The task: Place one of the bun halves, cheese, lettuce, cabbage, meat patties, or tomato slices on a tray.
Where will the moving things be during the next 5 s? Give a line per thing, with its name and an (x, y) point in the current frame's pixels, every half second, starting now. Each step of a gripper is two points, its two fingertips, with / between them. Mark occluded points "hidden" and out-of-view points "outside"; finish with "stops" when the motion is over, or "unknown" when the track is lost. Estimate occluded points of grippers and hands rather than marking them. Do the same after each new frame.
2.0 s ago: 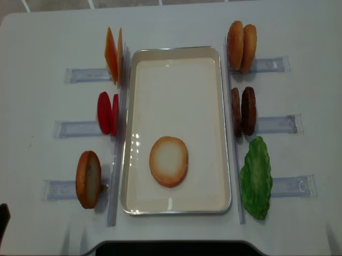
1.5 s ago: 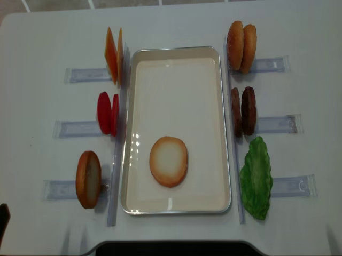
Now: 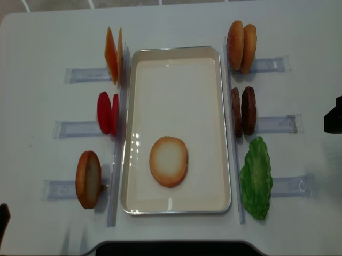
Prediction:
green lettuce leaf: (259, 174) (259, 174) (259, 174) (259, 174) (259, 174) (259, 174) (259, 174) (260, 174) (262, 170) (253, 150) (214, 124)
right gripper: outside outside outside (278, 159)/(310, 164) (259, 160)/(289, 165) (257, 160)/(287, 166) (257, 162)/(283, 167) (262, 165)/(276, 168) (267, 163)/(273, 164) (260, 142)/(267, 143) (222, 115)/(228, 117)

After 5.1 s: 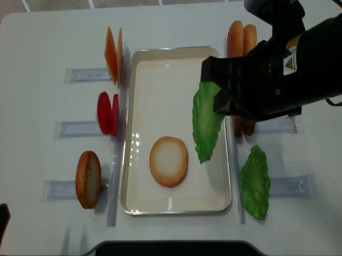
green lettuce leaf: (207, 120) (169, 137) (153, 145) (154, 145) (156, 150) (159, 155) (160, 159) (162, 160) (164, 160) (167, 160) (168, 160)
right gripper: (216, 111)/(222, 113) (175, 129)/(181, 131) (157, 137)/(163, 138) (157, 137)/(163, 138) (162, 141)/(168, 142) (167, 145)/(173, 145) (171, 148)/(176, 148) (173, 146)/(182, 147) (175, 142)/(192, 141) (178, 138)/(203, 136) (186, 115)/(216, 110)

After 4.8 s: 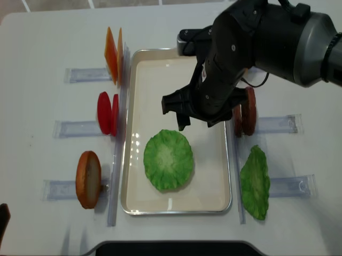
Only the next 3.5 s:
right gripper: (181, 130)/(209, 126) (204, 89)/(235, 82) (264, 28)/(298, 27) outside outside outside outside outside

